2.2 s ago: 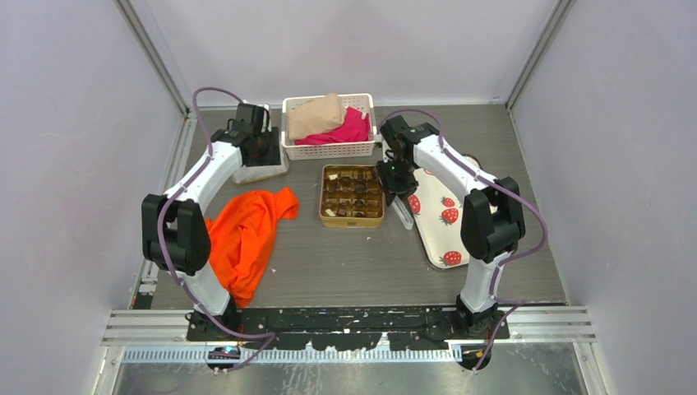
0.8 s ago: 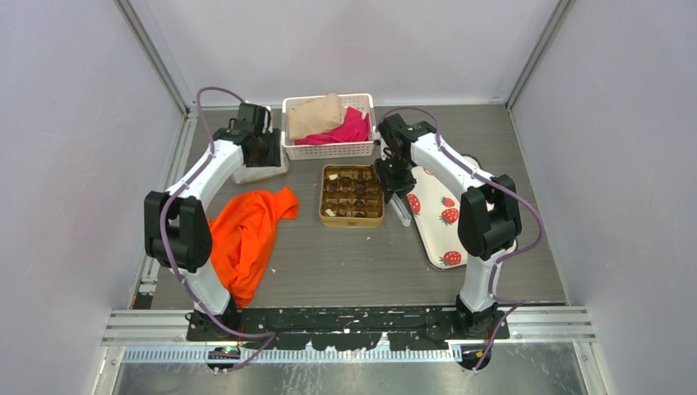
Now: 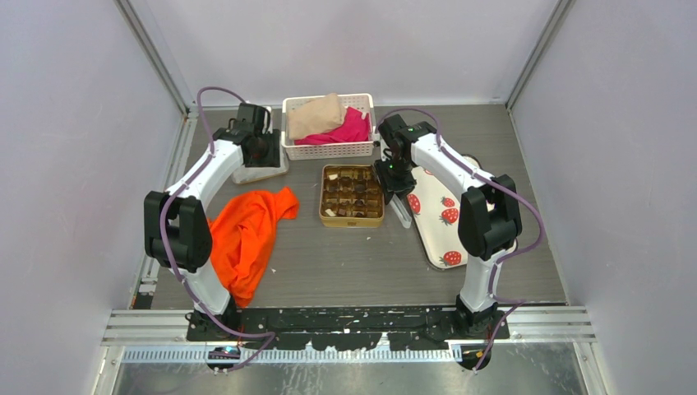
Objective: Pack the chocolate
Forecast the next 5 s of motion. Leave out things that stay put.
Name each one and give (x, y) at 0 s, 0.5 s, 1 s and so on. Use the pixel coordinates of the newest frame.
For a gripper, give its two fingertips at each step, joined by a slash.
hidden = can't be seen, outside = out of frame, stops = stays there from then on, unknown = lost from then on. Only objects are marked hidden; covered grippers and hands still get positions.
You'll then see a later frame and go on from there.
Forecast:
metal tongs: (394, 204) (395, 203) (395, 203) (395, 203) (395, 203) (395, 204) (397, 205) (422, 206) (451, 216) (441, 218) (415, 255)
robot's left gripper: (263, 165)/(277, 164) (263, 165)/(278, 164) (263, 165)/(278, 165) (263, 168)/(277, 167) (263, 169)/(277, 169) (262, 172)/(277, 172) (261, 174)/(276, 174) (261, 174)/(275, 174) (261, 170)/(275, 171) (253, 142)/(268, 141) (256, 163)/(273, 159)
robot's right gripper: (387, 203)/(396, 200) (387, 202)/(396, 200) (388, 202)/(397, 199) (387, 202)/(397, 200) (387, 202)/(397, 200) (387, 204)/(397, 202) (388, 204)/(398, 202) (419, 186)/(429, 187) (456, 209)/(464, 214) (443, 199)/(452, 203) (414, 255)/(423, 256)

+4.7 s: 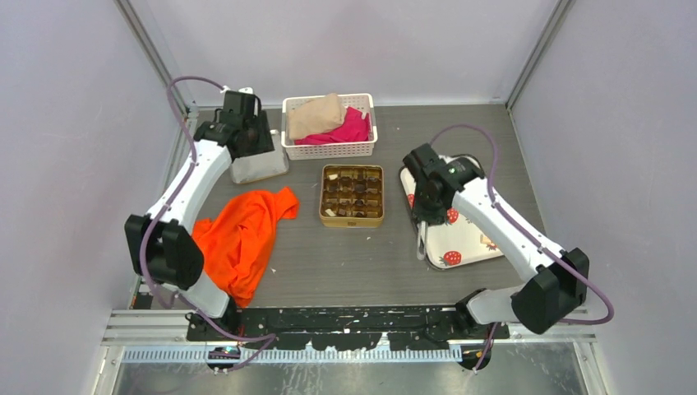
metal tongs: (421, 234) (408, 275) (398, 269) (397, 269) (395, 265) (438, 254) (454, 244) (452, 236) (454, 228) stops
robot's left gripper: (255, 150)/(271, 147) (252, 176)/(270, 172) (248, 192)/(266, 188) (248, 198)/(266, 194) (247, 199)/(265, 196) (246, 198)/(264, 195) (245, 199)/(263, 196) (246, 196)/(264, 194) (247, 186)/(265, 184) (247, 178)/(265, 177) (246, 177)/(265, 176)
robot's right gripper: (420, 221)/(429, 223) (404, 262)/(413, 263) (391, 257)/(404, 259) (384, 260)/(410, 262) (396, 259)/(399, 260) (448, 224)/(454, 227) (451, 245)/(457, 249) (447, 234)/(456, 241) (449, 224)/(459, 233) (451, 218)/(461, 226) (452, 219)/(461, 227)

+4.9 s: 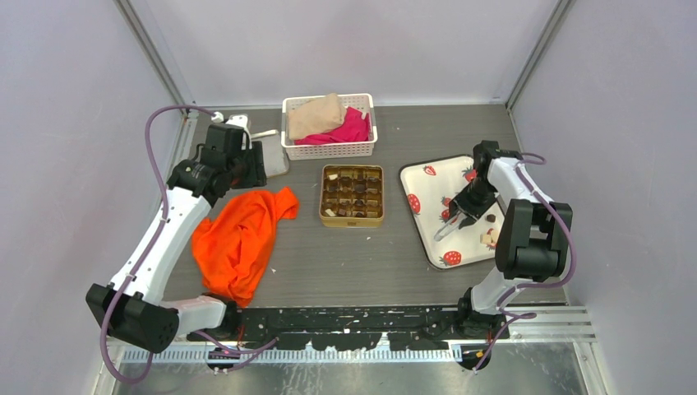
metal tongs: (456, 224) (460, 214) (435, 201) (383, 215) (380, 212) (377, 211) stops
robot's right gripper: (452, 220)/(460, 227) (457, 212)/(466, 219) (427, 198)/(438, 204) (375, 212)/(387, 215) (371, 210)/(383, 213) (370, 210)/(381, 213) (370, 211)/(381, 213) stops

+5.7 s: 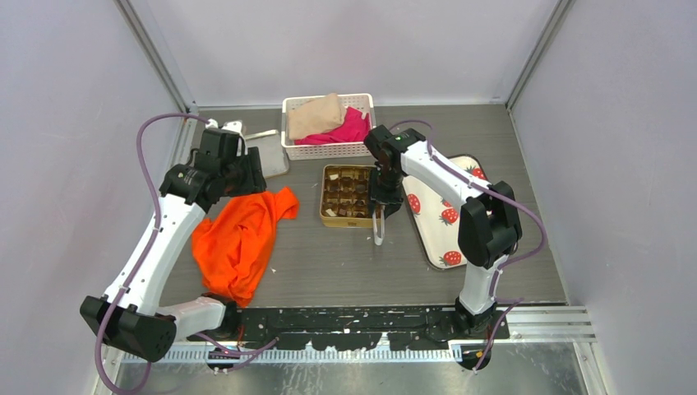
metal tongs: (378, 218) (378, 216) (425, 221) (469, 245) (471, 241) (472, 238) (472, 237) (472, 236) (460, 235) (426, 236) (396, 236)
robot's right gripper: (371, 216)/(383, 217) (373, 215)/(382, 216) (398, 201)/(406, 203) (466, 243)/(472, 249) (465, 244)/(472, 250) (466, 235)/(475, 243) (465, 234)/(476, 244) (467, 230)/(477, 238) (468, 227)/(475, 234) (413, 210)/(422, 213) (387, 231)/(396, 232)

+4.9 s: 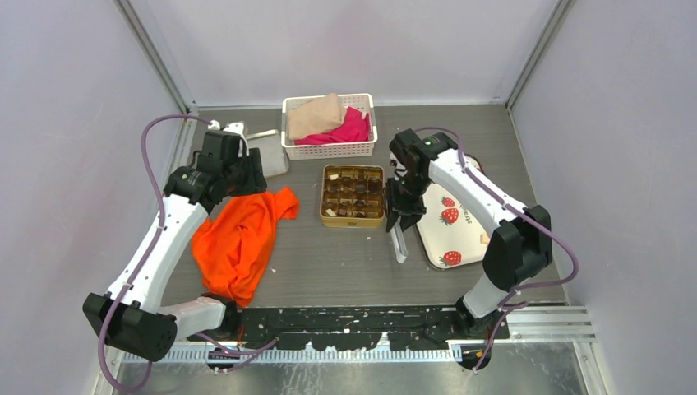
metal tongs: (396, 237) (390, 233) (388, 230) (386, 230) (386, 229) (408, 217) (452, 246) (462, 256) (459, 254) (458, 250) (460, 244)
robot's right gripper: (389, 230)/(398, 231) (383, 228)/(393, 229) (381, 228)/(390, 228) (379, 226)/(388, 226) (378, 226)/(388, 226) (387, 215)/(397, 216) (467, 245)/(474, 253) (459, 253)/(465, 261) (452, 251)/(461, 264) (454, 244)/(463, 256) (456, 242)/(463, 252)

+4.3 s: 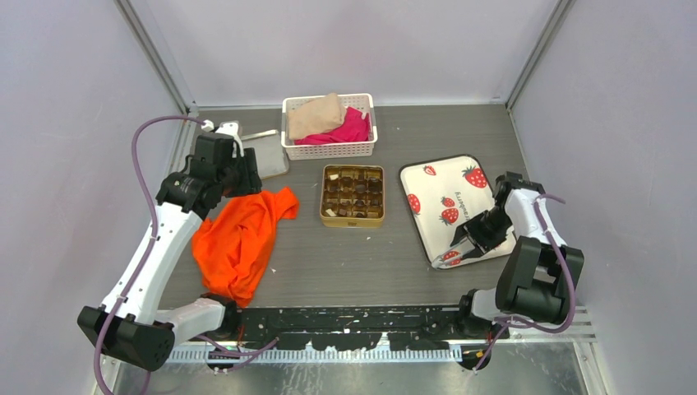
metal tongs: (457, 252) (459, 246) (451, 232) (423, 224) (389, 247) (385, 247) (382, 243) (383, 244) (384, 243) (368, 239) (344, 252)
robot's left gripper: (241, 184)/(259, 182) (241, 184)/(260, 182) (242, 184)/(260, 182) (241, 184)/(259, 182) (239, 184)/(258, 183) (239, 184)/(258, 183) (238, 186)/(256, 184) (237, 188)/(255, 186) (237, 188)/(255, 186) (240, 188)/(259, 186) (226, 192)/(245, 187)
robot's right gripper: (453, 246)/(462, 258) (455, 244)/(463, 254) (459, 228)/(467, 237) (400, 204)/(412, 208) (377, 241)/(389, 242) (376, 242)/(388, 242) (375, 236)/(386, 237) (376, 238)/(388, 239) (377, 238)/(387, 239) (361, 230)/(367, 227) (336, 250)/(340, 245)

